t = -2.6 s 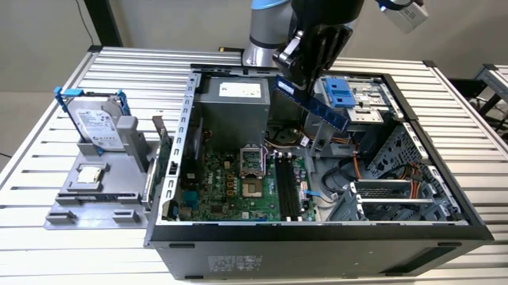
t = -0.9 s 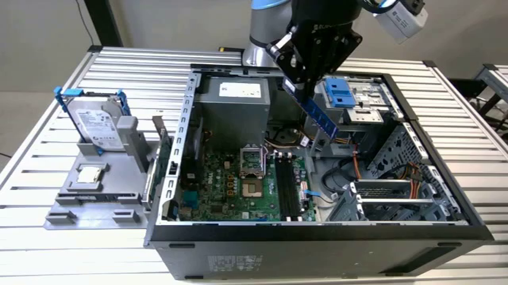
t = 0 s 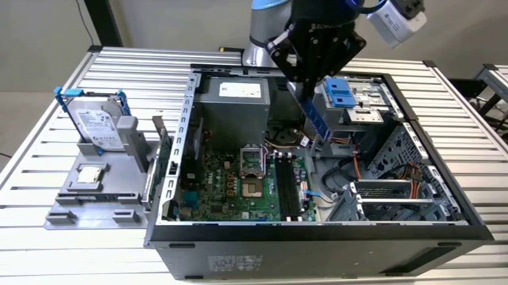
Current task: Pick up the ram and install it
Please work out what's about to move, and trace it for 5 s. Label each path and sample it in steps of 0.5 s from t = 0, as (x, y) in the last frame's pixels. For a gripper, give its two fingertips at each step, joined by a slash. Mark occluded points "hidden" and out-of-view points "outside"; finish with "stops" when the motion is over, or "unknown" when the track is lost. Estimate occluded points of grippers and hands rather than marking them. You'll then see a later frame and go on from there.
RAM stick: (309, 107) (308, 108) (307, 109) (305, 109) (312, 110) (322, 111) (326, 114) (327, 116) (325, 120) (323, 124) (322, 126)
gripper: (302, 98)/(302, 98) (303, 98)/(303, 98) (303, 98)/(303, 98) (303, 99)/(303, 99) (309, 100)/(309, 100) (322, 103)/(322, 103) (324, 105)/(324, 105) (324, 107)/(324, 107) (322, 111)/(322, 111) (321, 116)/(321, 116) (319, 120)/(319, 120)

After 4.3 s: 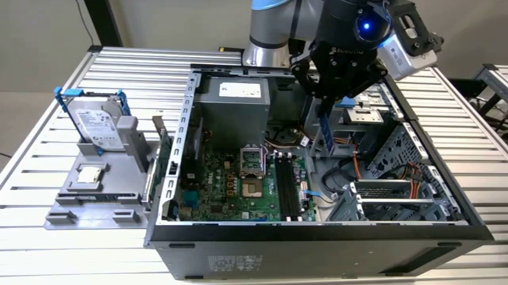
RAM stick: (324, 123) (323, 125) (322, 128) (321, 130) (320, 133) (319, 134) (319, 135) (318, 139) (316, 143) (315, 145) (313, 148)
gripper: (321, 114)/(321, 114) (320, 118)/(320, 118) (318, 122)/(318, 122) (318, 123)/(318, 123) (318, 124)/(318, 124) (318, 124)/(318, 124) (317, 126)/(317, 126) (315, 130)/(315, 130) (314, 134)/(314, 134) (313, 137)/(313, 137) (312, 141)/(312, 141)

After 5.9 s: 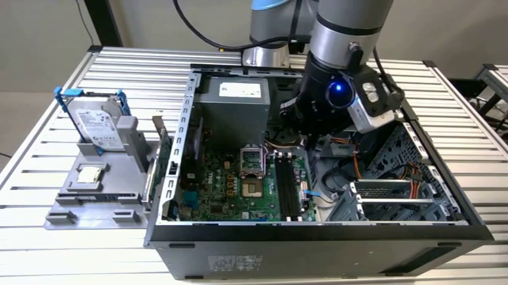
RAM stick: (310, 155) (308, 158) (306, 160) (305, 163) (304, 166) (303, 168) (301, 170) (300, 173) (300, 175) stops
gripper: (308, 147)/(308, 147) (305, 150)/(305, 150) (303, 152)/(303, 152) (302, 155)/(302, 155) (302, 157)/(302, 157) (301, 160)/(301, 160) (300, 164)/(300, 164) (300, 168)/(300, 168) stops

